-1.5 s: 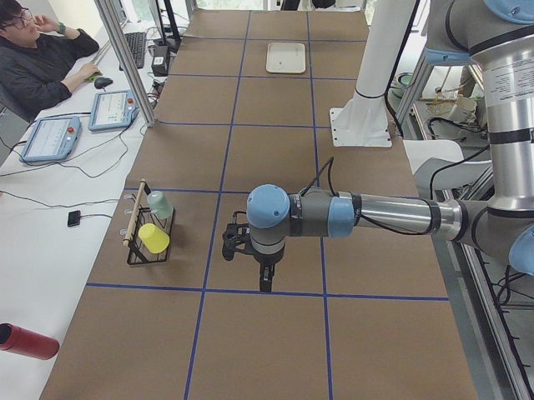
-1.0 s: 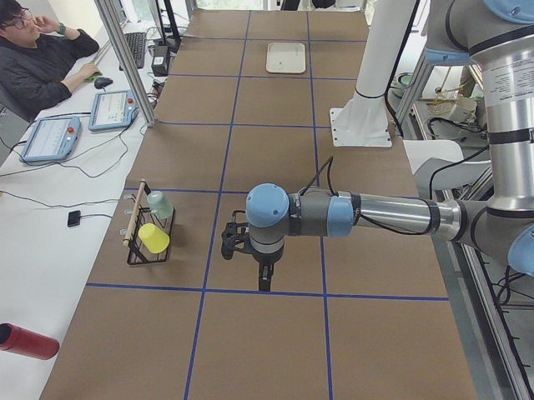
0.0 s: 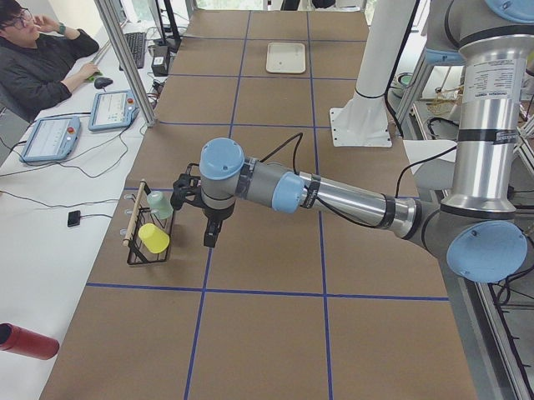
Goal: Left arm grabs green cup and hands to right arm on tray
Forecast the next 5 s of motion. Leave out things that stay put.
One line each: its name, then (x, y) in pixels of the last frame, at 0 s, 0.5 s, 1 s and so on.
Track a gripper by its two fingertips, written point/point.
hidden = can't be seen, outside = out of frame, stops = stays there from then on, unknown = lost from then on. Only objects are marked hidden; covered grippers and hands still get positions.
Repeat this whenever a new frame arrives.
robot's left gripper: (212, 242)/(220, 213) (188, 220)/(199, 194) (158, 207)/(168, 182) (150, 195)/(158, 174) (149, 194)/(158, 175) (148, 203)/(158, 184) (151, 204)/(160, 186) (152, 206)/(161, 188) (153, 207)/(162, 189) (155, 208)/(163, 192) (156, 210)/(164, 194)

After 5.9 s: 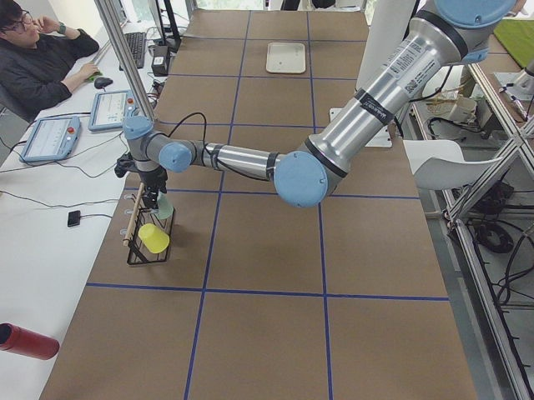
pale green cup: (160, 205) (159, 201) (158, 197) (157, 192) (158, 178) (167, 165) (182, 152) (200, 134) hidden hidden hidden
robot's left gripper: (156, 209)/(164, 194) (156, 207)/(163, 194) (153, 201)/(160, 188) (153, 196)/(159, 182) (152, 182)/(159, 167) (163, 170)/(167, 155) (183, 158)/(184, 142) (204, 141)/(202, 125) (229, 115)/(225, 99) (248, 91)/(243, 74) (269, 69)/(263, 53)
robot's right gripper: (267, 8)/(264, 1) (267, 8)/(264, 1) (267, 8)/(264, 1) (267, 8)/(264, 1) (267, 8)/(264, 1) (265, 7)/(262, 0) (256, 6)/(255, 2) (252, 10)/(254, 9) (248, 11)/(252, 15) (249, 15)/(250, 22) (250, 9)/(251, 21)

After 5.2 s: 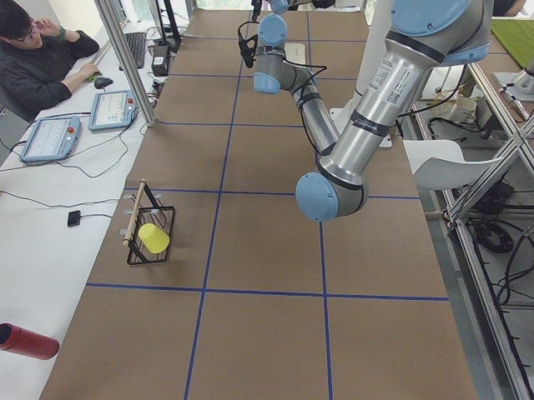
robot's left gripper: (272, 63)/(267, 46) (279, 45)/(273, 28) (283, 38)/(276, 21) (287, 38)/(280, 21) (291, 38)/(284, 22) (295, 39)/(288, 22) (295, 39)/(289, 22) (295, 39)/(289, 22) (296, 38)/(289, 21) (297, 38)/(288, 14) (294, 39)/(285, 14)
robot's right gripper: (253, 7)/(253, 21) (265, 2)/(265, 24) (278, 5)/(280, 30) (283, 9)/(286, 34) (283, 6)/(286, 32) (282, 6)/(285, 31) (282, 9)/(284, 29) (283, 14)/(284, 26) (284, 16)/(285, 26) (285, 21)/(285, 22) (280, 21)/(280, 22)

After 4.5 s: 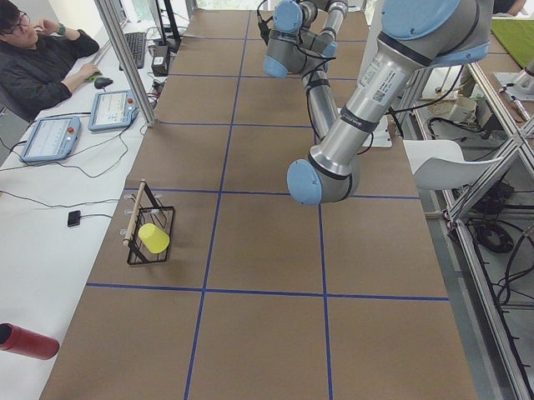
pale green cup: hidden hidden hidden hidden hidden (241, 35) (246, 30) (255, 24) (266, 22) (273, 28) (277, 39)
robot's left gripper: (297, 38)/(288, 14) (294, 39)/(285, 14) (282, 54)/(274, 29) (259, 75)/(253, 50) (234, 99)/(232, 74) (215, 148)/(221, 125) (226, 204)/(236, 182) (232, 227)/(243, 205) (241, 244)/(252, 220) (250, 256)/(258, 231) (254, 257)/(261, 231)
robot's right gripper: (285, 21)/(285, 22) (280, 21)/(280, 22) (263, 33)/(263, 34) (251, 47)/(251, 48) (239, 48)/(239, 48) (236, 41)/(237, 41) (245, 33)/(245, 33) (254, 25)/(254, 25) (267, 24)/(267, 24) (273, 29)/(273, 29) (275, 41)/(275, 41)

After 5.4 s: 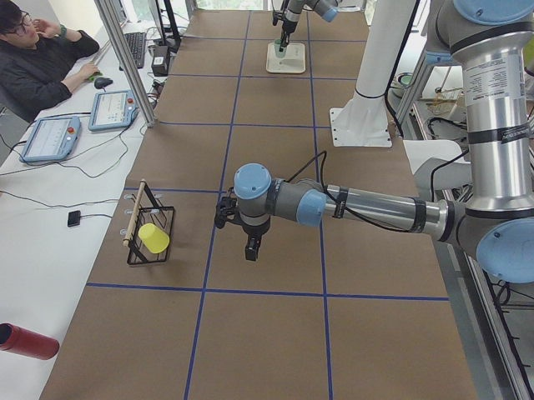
robot's left gripper: (254, 256)/(261, 230) (254, 257)/(261, 231) (254, 257)/(261, 231) (254, 257)/(261, 231) (254, 256)/(261, 230) (254, 257)/(261, 231) (253, 263)/(259, 236) (251, 269)/(256, 241) (257, 273)/(259, 245) (257, 283)/(263, 254) (253, 283)/(260, 253)
robot's right gripper: (280, 52)/(280, 52) (284, 57)/(284, 56) (284, 59)/(283, 53) (282, 50)/(281, 42) (276, 34)/(273, 26) (274, 16)/(270, 8) (276, 10)/(274, 3) stops

